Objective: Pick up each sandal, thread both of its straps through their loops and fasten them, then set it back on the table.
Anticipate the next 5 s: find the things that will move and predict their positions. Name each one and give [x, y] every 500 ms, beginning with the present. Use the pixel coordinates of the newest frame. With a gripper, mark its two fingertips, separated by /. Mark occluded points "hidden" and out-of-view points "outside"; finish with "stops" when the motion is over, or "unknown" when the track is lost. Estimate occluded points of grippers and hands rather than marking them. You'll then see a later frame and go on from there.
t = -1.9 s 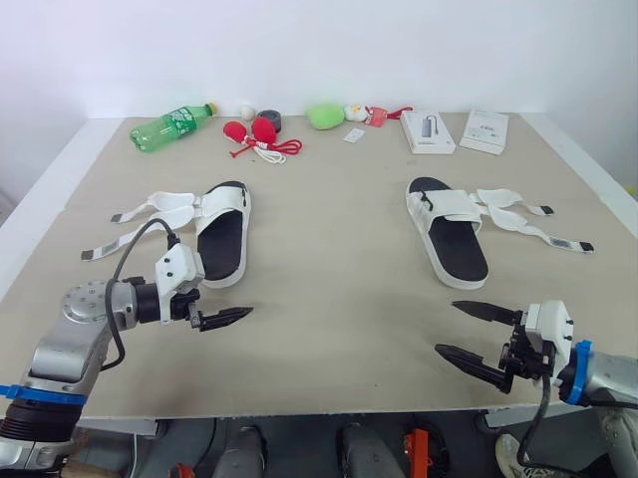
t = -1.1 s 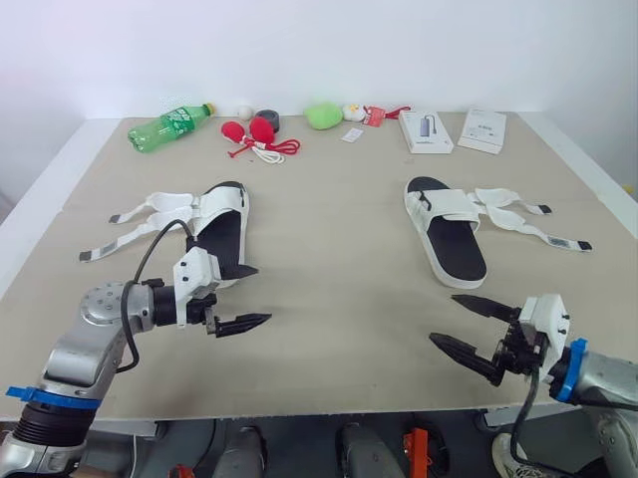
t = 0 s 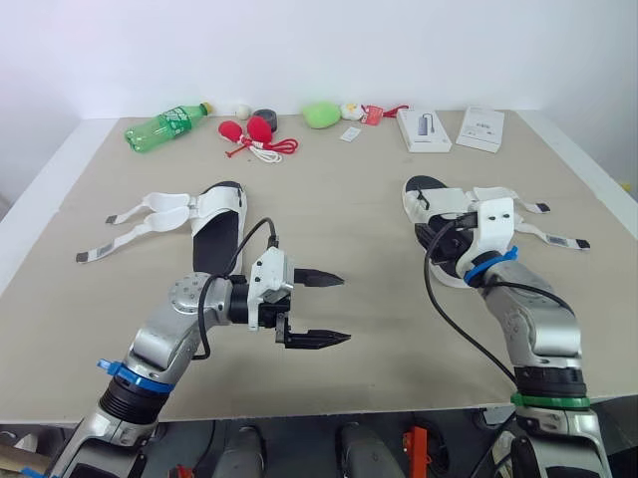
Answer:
white sandal with black insole: [455, 226] [453, 225] [445, 223] [390, 273] [383, 303] [383, 303] [382, 298] [384, 299] [382, 298] stops
left gripper: [345, 282]/[351, 337] [338, 263]/[355, 311] [336, 260]/[356, 305] [329, 265]/[340, 313] [325, 275]/[334, 327] [324, 279]/[333, 331] [323, 284]/[330, 317] [322, 300]/[326, 310] [319, 312]/[322, 315] stops
right gripper: [446, 216]/[416, 227] [431, 214]/[398, 227] [431, 210]/[409, 219] [399, 273]/[380, 293] [404, 309]/[389, 336] [408, 310]/[397, 338] [414, 278]/[414, 309] [397, 245]/[397, 257] [370, 233]/[365, 229] [363, 221]/[357, 216] [363, 233]/[359, 229]

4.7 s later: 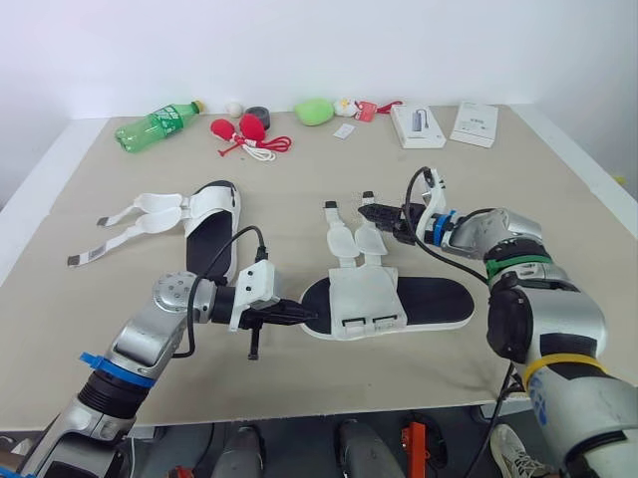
white sandal with black insole: [379, 297] [378, 297] [377, 297] [376, 297] [376, 297] [375, 298] [373, 294] [370, 289] stops
right gripper: [364, 215]/[358, 209] [362, 245]/[360, 243] [360, 274]/[361, 276] [365, 276]/[367, 290] [374, 261]/[376, 290] [384, 245]/[385, 291] [370, 280]/[370, 311] [351, 327]/[348, 336] [351, 321]/[348, 324] [375, 262]/[372, 264] [369, 280]/[366, 282]

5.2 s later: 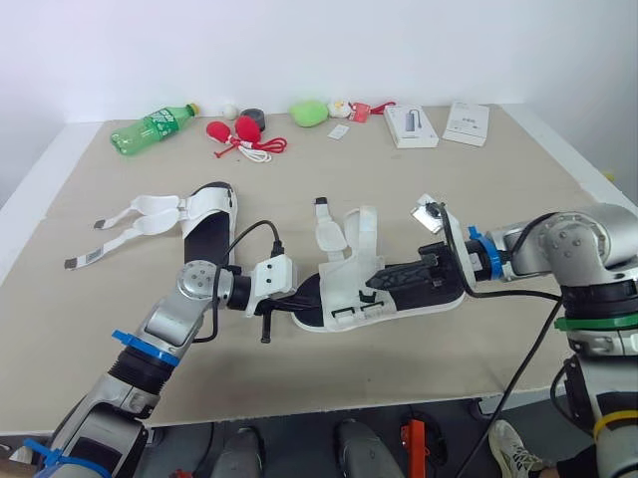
white sandal with black insole: [368, 286] [368, 286] [368, 287] [369, 288] [371, 293] [376, 299] [378, 304] [379, 305] [381, 306] [382, 308] [384, 310]
right gripper: [368, 282]/[365, 284] [368, 286]/[365, 288] [371, 288]/[368, 290] [374, 290]/[371, 292] [378, 297]/[375, 299] [370, 301]/[367, 303] [369, 305]/[366, 307] [372, 309]/[369, 311] [371, 301]/[368, 303] [368, 284]/[365, 286] [365, 279]/[362, 281]

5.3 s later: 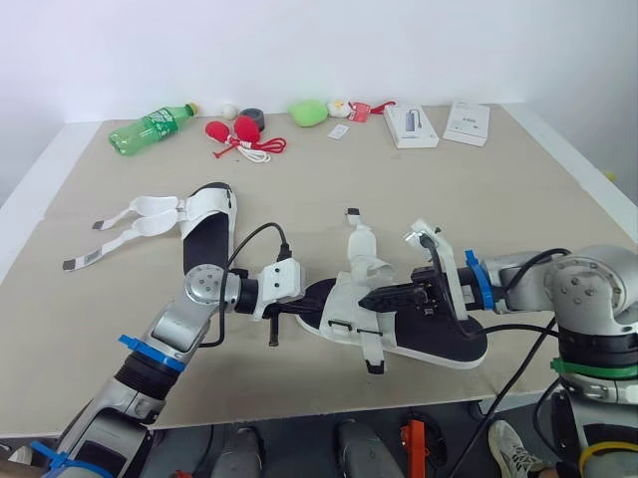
white sandal with black insole: [385, 316] [387, 318] [387, 318] [379, 293] [374, 276] [370, 270] [371, 272] stops
left gripper: [322, 305]/[325, 309] [323, 305]/[326, 309] [323, 305]/[326, 309] [322, 296]/[325, 300] [321, 285]/[324, 289] stops
right gripper: [361, 302]/[358, 304] [379, 298]/[366, 317] [387, 354]/[384, 381] [372, 333]/[362, 343] [362, 318]/[356, 323] [363, 320]/[360, 323] [374, 342]/[371, 345] [386, 363]/[382, 367] [399, 348]/[389, 376] [424, 324]/[407, 340] [348, 311]/[367, 349]

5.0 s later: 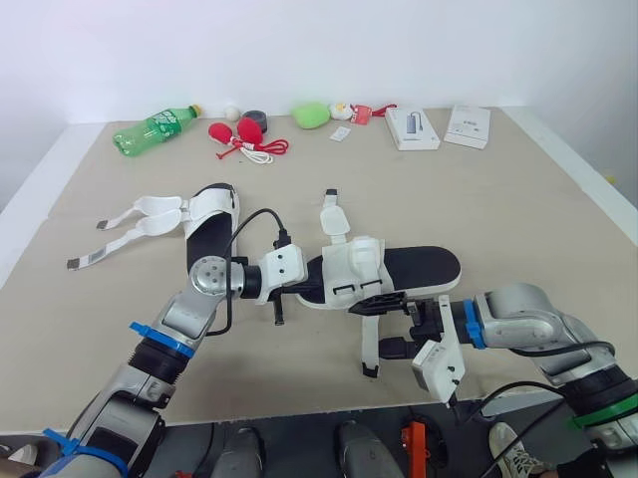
left gripper: [321, 285]/[324, 289] [321, 285]/[324, 289] [321, 285]/[324, 289] [323, 286]/[326, 290] [322, 286]/[325, 290] [322, 286]/[325, 290] [322, 286]/[325, 290] [323, 286]/[326, 290] [324, 289]/[327, 293] [324, 298]/[327, 302] [324, 300]/[327, 304]
right gripper: [348, 311]/[367, 349] [351, 320]/[360, 342] [352, 303]/[356, 312] [354, 235]/[354, 238] [352, 227]/[352, 230] [356, 239]/[356, 242] [381, 205]/[362, 223] [355, 221]/[351, 227] [356, 236]/[355, 240] [368, 239]/[366, 243] [351, 228]/[347, 227]

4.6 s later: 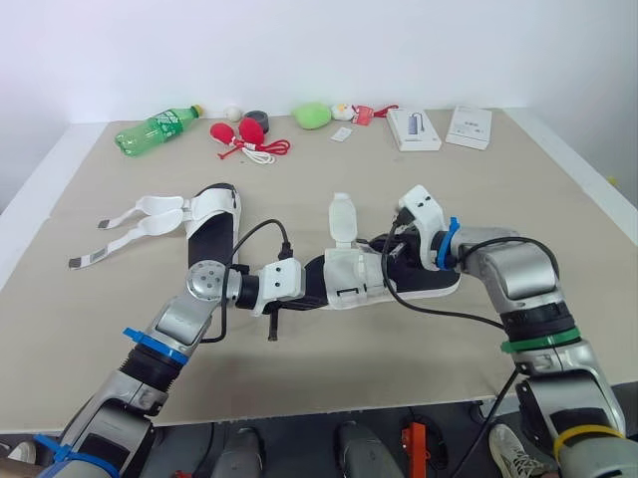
left gripper: [324, 300]/[327, 304] [324, 300]/[327, 304] [324, 300]/[327, 304] [324, 300]/[327, 304] [325, 300]/[328, 304] [327, 297]/[330, 301] [327, 291]/[330, 295] [325, 286]/[328, 290] [321, 285]/[324, 289] stops
right gripper: [371, 240]/[368, 244] [346, 225]/[341, 222] [322, 209]/[310, 204] [311, 189]/[303, 184] [313, 180]/[309, 179] [319, 197]/[321, 205] [315, 216]/[323, 227] [313, 220]/[322, 231] [314, 228]/[325, 240] [330, 241]/[334, 280] [344, 289]/[339, 335]

